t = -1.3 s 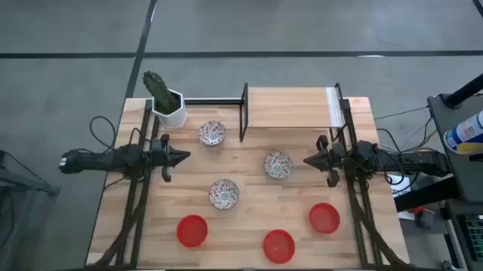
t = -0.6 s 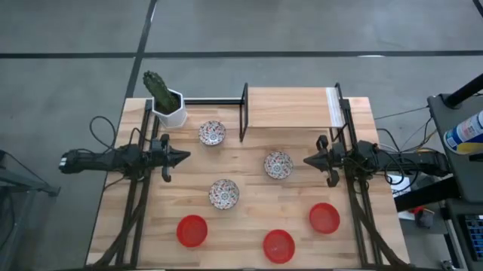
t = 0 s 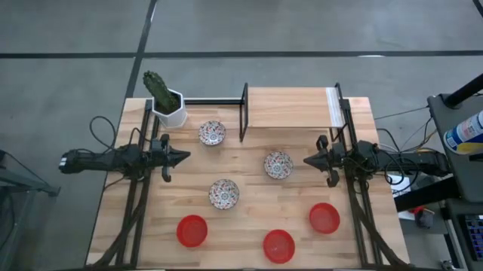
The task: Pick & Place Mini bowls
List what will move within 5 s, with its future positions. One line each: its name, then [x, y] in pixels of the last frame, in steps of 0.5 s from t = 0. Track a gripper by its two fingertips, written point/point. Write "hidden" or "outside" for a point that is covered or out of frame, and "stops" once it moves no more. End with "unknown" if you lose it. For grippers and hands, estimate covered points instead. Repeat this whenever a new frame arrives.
robot's right gripper: [303, 161]/[303, 161] [303, 161]/[303, 161] [303, 161]/[303, 161] [306, 150]/[306, 150] [310, 136]/[310, 136] [309, 165]/[309, 165] [321, 179]/[321, 179] [316, 204]/[316, 201] [324, 210]/[324, 202] [320, 206]/[321, 199] [320, 206]/[321, 199]

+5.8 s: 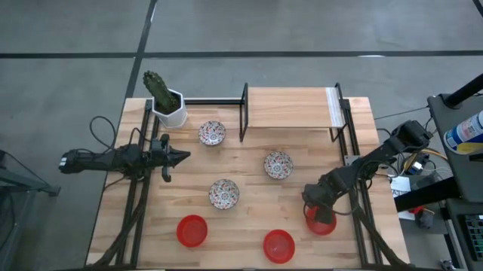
red plastic bowl: [321, 220] [313, 214] [307, 184] [302, 147] [308, 119] [311, 107] [312, 102] stops
robot's right gripper: [322, 208]/[322, 208] [318, 207]/[318, 207] [311, 183]/[311, 183] [310, 145]/[310, 145] [318, 118]/[318, 118] [324, 107]/[324, 107] [322, 103]/[322, 103] [323, 104]/[323, 104] [321, 104]/[325, 105] [321, 102]/[327, 103] [320, 103]/[324, 104]

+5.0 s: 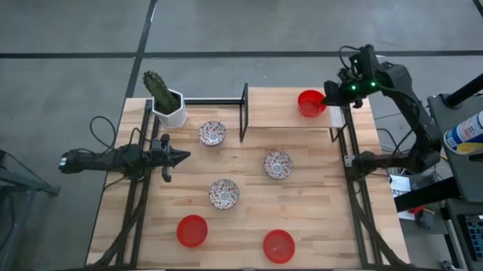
robot's right gripper: [320, 103]/[324, 104] [309, 128]/[311, 127] [294, 168]/[295, 165] [290, 202]/[291, 198] [281, 221]/[281, 216] [278, 232]/[277, 227] [275, 231]/[274, 226] [279, 233]/[278, 228] stops

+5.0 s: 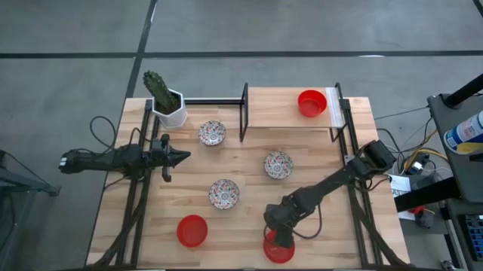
red plastic bowl: [278, 246] [273, 239] [266, 231] [251, 208] [242, 168] [251, 138] [265, 111] [281, 91] [301, 81] [312, 88] [320, 92]
robot's right gripper: [281, 232]/[281, 230] [281, 231]/[281, 231] [274, 222]/[274, 222] [261, 198]/[261, 198] [252, 162]/[252, 162] [269, 135]/[269, 135] [283, 109]/[283, 109] [293, 87]/[293, 87] [314, 85]/[314, 85] [335, 99]/[335, 99] [335, 97]/[335, 97]

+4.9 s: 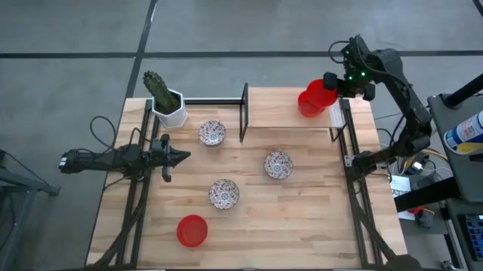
red plastic bowl: [321, 93] [315, 89] [313, 94] [312, 99] [312, 100] stops
robot's right gripper: [335, 97]/[335, 97] [328, 92]/[328, 92] [326, 98]/[326, 98] [325, 104]/[325, 104] [324, 105]/[324, 105] [323, 105]/[323, 105] [321, 104]/[326, 106] [322, 104]/[328, 106] [307, 121]/[312, 122] [292, 140]/[297, 140] [287, 150]/[292, 149]

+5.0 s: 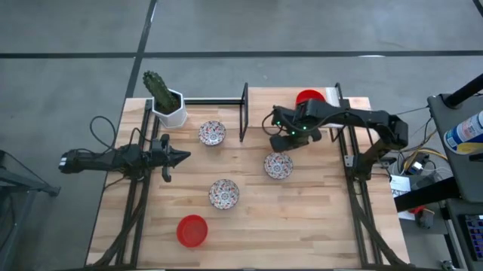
patterned ceramic bowl: [278, 165] [278, 165] [278, 165] [278, 165] [278, 165] [276, 165] [276, 165] [269, 163] [258, 149] [264, 129] [270, 110]
robot's right gripper: [287, 150]/[292, 149] [285, 158]/[290, 156] [288, 168]/[293, 167] [289, 169]/[293, 169] [288, 166]/[293, 166] [285, 165]/[289, 166] [288, 167]/[289, 167] [281, 165]/[281, 165] [270, 151]/[270, 151] [281, 122]/[281, 122] [282, 116]/[282, 116]

